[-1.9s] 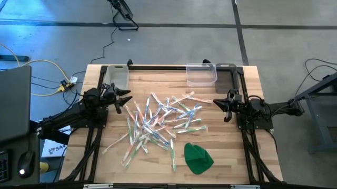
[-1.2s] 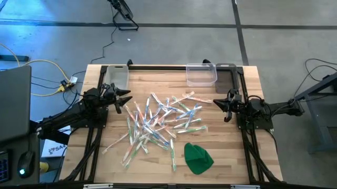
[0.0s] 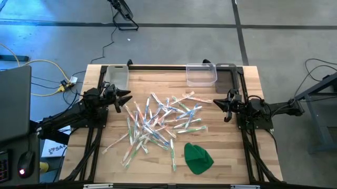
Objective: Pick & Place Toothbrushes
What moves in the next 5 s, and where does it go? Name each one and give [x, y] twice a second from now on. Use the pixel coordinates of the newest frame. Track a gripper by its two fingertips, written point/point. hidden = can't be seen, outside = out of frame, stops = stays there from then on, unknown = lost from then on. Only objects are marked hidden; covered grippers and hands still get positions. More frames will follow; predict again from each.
robot's right gripper: [213, 101]/[213, 101] [213, 101]/[213, 101] [213, 101]/[213, 101] [214, 100]/[214, 100] [214, 100]/[214, 100] [211, 100]/[211, 100] [205, 98]/[205, 98] [193, 92]/[193, 92] [184, 91]/[184, 91] [182, 95]/[182, 95] [181, 96]/[181, 94]

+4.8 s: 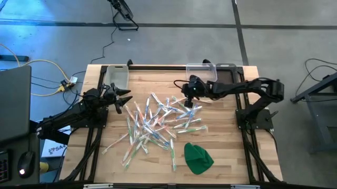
pink wrapped toothbrush: [182, 99] [182, 99] [182, 99] [182, 98] [181, 97] [181, 95] [181, 86] [179, 77] [179, 72] [180, 71] [191, 67]
robot's right gripper: [181, 93]/[181, 92] [180, 100]/[181, 94] [181, 99]/[182, 93] [182, 101]/[183, 96] [181, 100]/[181, 97] [181, 98]/[181, 97] [179, 90]/[179, 89] [181, 80]/[181, 79] [179, 73]/[179, 72] [180, 72]/[181, 72] [192, 71]/[193, 70]

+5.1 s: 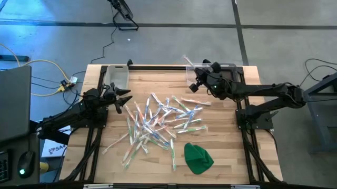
pink wrapped toothbrush: [193, 67] [199, 63] [212, 62] [223, 65] [226, 67] [228, 69] [228, 70] [226, 73] [225, 79] stops
robot's right gripper: [195, 69]/[195, 69] [200, 67]/[201, 67] [212, 66]/[213, 65] [225, 69]/[226, 69] [228, 72]/[228, 72] [228, 73]/[228, 73] [227, 74]/[228, 73] [225, 74]/[228, 74] [224, 74]/[227, 73] [218, 71]/[220, 71] [202, 79]/[203, 78]

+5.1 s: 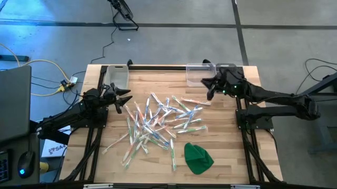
robot's right gripper: [200, 82]/[201, 80] [190, 100]/[191, 99] [189, 106]/[189, 105] [189, 104]/[190, 103] [189, 104]/[190, 103] [190, 103]/[190, 102] [189, 108]/[189, 107] [195, 107]/[195, 104] [191, 112]/[191, 107] [192, 113]/[192, 108] [192, 112]/[192, 111]

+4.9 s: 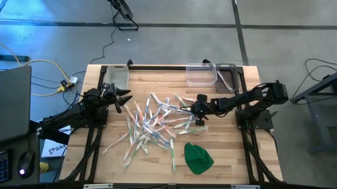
blue wrapped toothbrush: [190, 111] [190, 109] [191, 103] [192, 96] [194, 88] [197, 77] [196, 64] [197, 66] [198, 69] [199, 71] [201, 73]
robot's right gripper: [192, 112]/[192, 111] [192, 110]/[192, 110] [192, 105]/[192, 105] [196, 98]/[196, 98] [199, 91]/[199, 91] [202, 79]/[202, 79] [199, 67]/[199, 66] [199, 67]/[199, 67] [201, 72]/[201, 72] [202, 75]/[202, 75] [204, 75]/[204, 74]

